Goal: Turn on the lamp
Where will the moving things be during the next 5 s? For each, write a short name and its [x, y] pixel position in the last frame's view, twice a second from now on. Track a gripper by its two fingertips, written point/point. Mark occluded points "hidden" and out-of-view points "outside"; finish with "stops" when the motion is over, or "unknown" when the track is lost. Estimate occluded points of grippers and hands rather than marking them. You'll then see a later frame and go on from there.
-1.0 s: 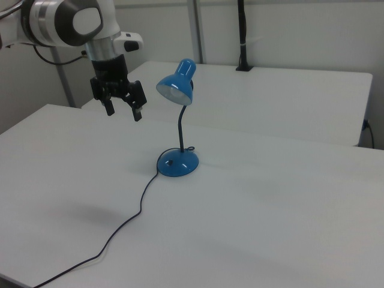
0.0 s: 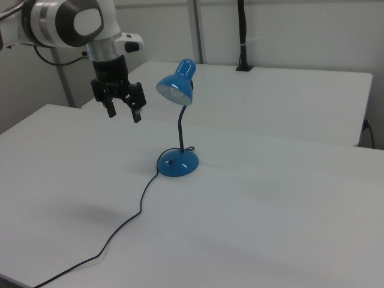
gripper: [138, 121]/[115, 117] [129, 123]/[126, 122] [127, 127]/[127, 127] [132, 150]/[131, 150] [152, 157]/[152, 157] [163, 155]/[163, 155] [169, 155]/[168, 154] [171, 156]/[171, 156] stops

